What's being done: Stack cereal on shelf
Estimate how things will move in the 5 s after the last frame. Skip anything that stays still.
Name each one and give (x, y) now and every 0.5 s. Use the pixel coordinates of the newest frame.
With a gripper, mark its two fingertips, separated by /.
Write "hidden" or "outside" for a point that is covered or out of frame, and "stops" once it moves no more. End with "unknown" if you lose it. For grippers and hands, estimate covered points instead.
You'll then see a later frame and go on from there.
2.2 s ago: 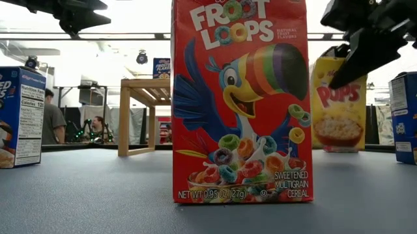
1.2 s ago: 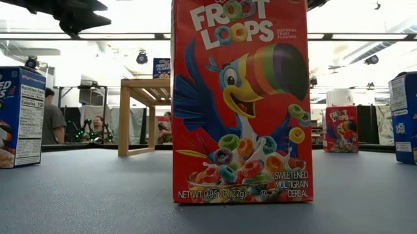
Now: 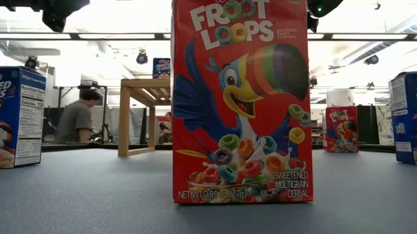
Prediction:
robot's left gripper: (89, 2)/outside (85, 4)/outside (88, 12)/outside stops
robot's right gripper: (242, 62)/(243, 63) (245, 61)/(245, 62) (245, 61)/(246, 63) (247, 63)/(247, 64) (248, 64)/(248, 66) (248, 64)/(248, 66) (249, 64)/(249, 66) (250, 66)/(250, 68) (252, 70)/(252, 71) (252, 58)/(252, 59) (254, 62)/(254, 62)

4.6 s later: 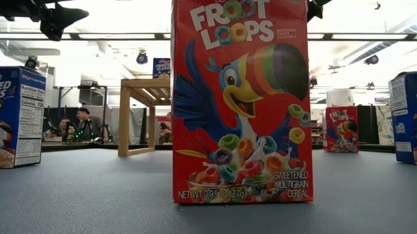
robot's right gripper: (253, 59)/(253, 60) (254, 65)/(253, 66) (249, 71)/(248, 72) (249, 68)/(248, 70) (250, 66)/(249, 68) (248, 77)/(248, 79) (249, 72)/(249, 74) (250, 69)/(250, 70) (253, 71)/(252, 72) stops

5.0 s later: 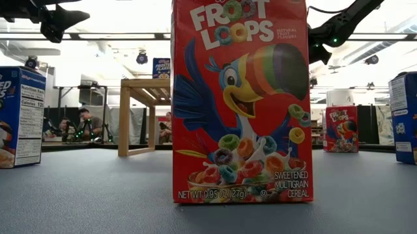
robot's left gripper: (89, 15)/(82, 1) (89, 15)/(82, 1) (89, 18)/(82, 4) (89, 18)/(82, 4) (89, 18)/(82, 3) (89, 18)/(82, 3) (89, 16)/(82, 2) (89, 15)/(82, 1) (89, 15)/(82, 1) (89, 15)/(82, 0) (99, 26)/(90, 11)
robot's right gripper: (253, 72)/(252, 74) (253, 71)/(252, 74) (254, 72)/(253, 75) (264, 69)/(263, 71) (279, 60)/(280, 61) (284, 28)/(284, 32) (284, 16)/(280, 24) (285, 1)/(277, 11) (283, 1)/(271, 13) stops

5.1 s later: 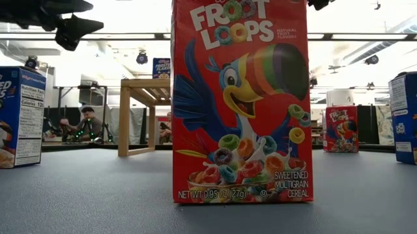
blue Frosted Flakes box: (14, 117) (14, 117) (14, 117) (14, 117) (14, 117) (14, 117) (14, 117) (14, 117) (14, 117) (15, 117) (30, 97)
robot's left gripper: (103, 26)/(94, 12) (75, 47)/(65, 30) (41, 14)/outside (21, 29)/outside (24, 45)/outside (32, 56)/outside (29, 66)/outside (32, 66)/outside (26, 91)/outside (9, 110)/outside (16, 96)/outside
robot's right gripper: outside/(269, 13) outside/(271, 8) outside/(271, 7) outside/(267, 3) stops

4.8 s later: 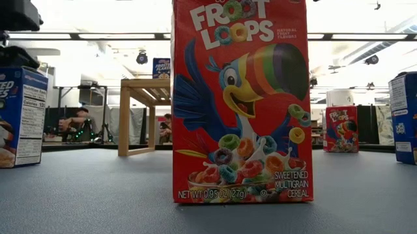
blue Frosted Flakes box: (16, 117) (50, 66) (97, 33) (140, 29) (157, 51) (161, 59) (164, 63) stops
robot's left gripper: (17, 100)/outside (45, 64)/(30, 58) (95, 15)/(91, 12) (134, 18)/(132, 14) (153, 49)/(152, 47) (159, 53)/(157, 50) (158, 55)/(156, 51) (146, 43)/(144, 39) (123, 9)/(120, 2) (108, 18)/(104, 9) (108, 30)/(103, 19)
robot's right gripper: outside/(265, 1) outside outside/(247, 6) outside outside outside/(253, 2) outside/(255, 5) outside/(255, 5) outside/(253, 2) outside/(253, 2) outside/(249, 7)

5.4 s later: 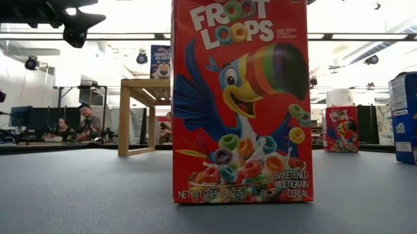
robot's left gripper: (105, 18)/(98, 5) (113, 3)/outside outside outside outside outside (126, 6)/outside (115, 1)/outside (112, 14)/(103, 1) (113, 16)/(104, 2) (116, 22)/(107, 10)
robot's right gripper: (252, 0)/(242, 13) outside/(242, 10) outside/(247, 5) outside/(291, 10) (365, 10)/(353, 31) (394, 42)/(381, 58) (412, 58)/(399, 72) (388, 48)/(380, 62) (415, 53)/(392, 71) outside/(396, 84) outside/(410, 106)

